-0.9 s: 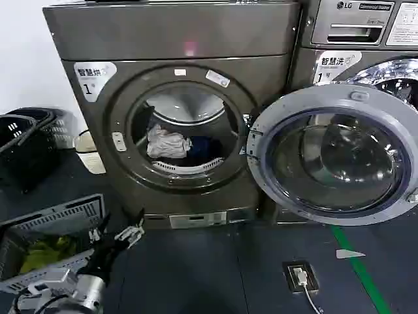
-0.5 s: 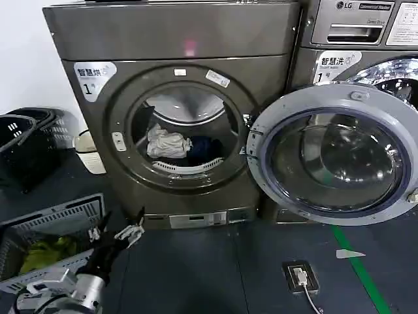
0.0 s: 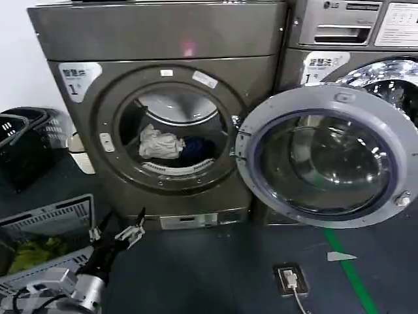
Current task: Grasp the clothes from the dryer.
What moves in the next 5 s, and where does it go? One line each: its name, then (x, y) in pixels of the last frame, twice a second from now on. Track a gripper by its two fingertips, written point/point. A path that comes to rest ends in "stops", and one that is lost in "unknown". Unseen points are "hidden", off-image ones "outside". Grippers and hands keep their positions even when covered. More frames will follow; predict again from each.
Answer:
white garment: (160, 144) (150, 145) (140, 146) (143, 148) (140, 155) (137, 163) (134, 170) (131, 180) (128, 190) (127, 199) (128, 199)
black two-finger gripper: (112, 210)/(144, 207) (111, 210)/(144, 207) (112, 209)/(145, 207) (110, 207)/(143, 205) (108, 206)/(142, 204) (107, 206)/(140, 204) (107, 206)/(139, 205) (106, 206)/(139, 205) (106, 206)/(140, 205) (106, 204)/(139, 203) (109, 187)/(141, 186)

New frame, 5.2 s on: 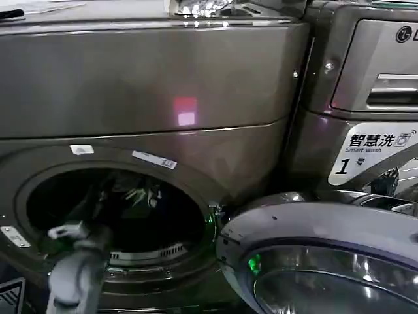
white garment: (127, 198) (127, 198) (127, 198) (127, 198) (127, 198) (127, 198) (126, 197) (128, 194) (135, 186) stops
black two-finger gripper: (112, 177)/(144, 176) (115, 163)/(143, 163) (117, 160)/(143, 160) (120, 164)/(145, 164) (122, 178)/(146, 177) (125, 188)/(145, 186) (129, 190)/(139, 189) (133, 184)/(138, 183) (137, 172)/(142, 172) stops

